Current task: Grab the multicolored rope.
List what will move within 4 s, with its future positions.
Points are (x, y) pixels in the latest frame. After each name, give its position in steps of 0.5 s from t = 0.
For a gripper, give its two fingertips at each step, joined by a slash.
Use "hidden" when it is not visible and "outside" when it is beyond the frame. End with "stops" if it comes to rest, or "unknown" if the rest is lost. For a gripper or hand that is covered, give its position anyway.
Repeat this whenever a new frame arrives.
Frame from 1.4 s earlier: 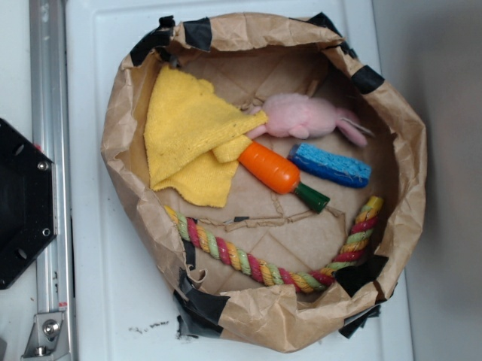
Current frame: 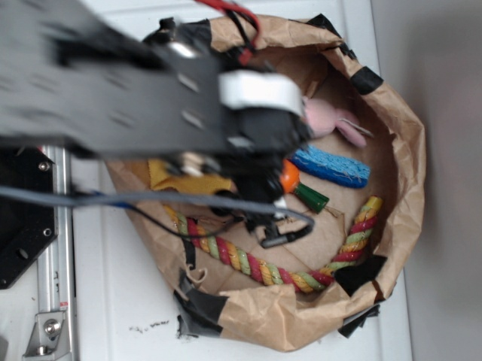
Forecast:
multicolored rope: (280, 259) (280, 259) (280, 259) (280, 258) (277, 253) (246, 240) (238, 236) (233, 232) (224, 214)
orange toy carrot: (280, 173) hidden hidden hidden hidden (250, 183) hidden (247, 188) (243, 177)
yellow cloth: (194, 137) (194, 137) (194, 137) (194, 137) (194, 137) (196, 131) (196, 129) stops
black robot gripper: (252, 132)/(256, 218) (283, 163)/(287, 246) (313, 194)/(318, 273) (320, 222)/(322, 283) (309, 248)/(307, 275) (255, 233)/(254, 260) (277, 207)/(274, 263) (300, 169)/(302, 254) (312, 134)/(309, 237)

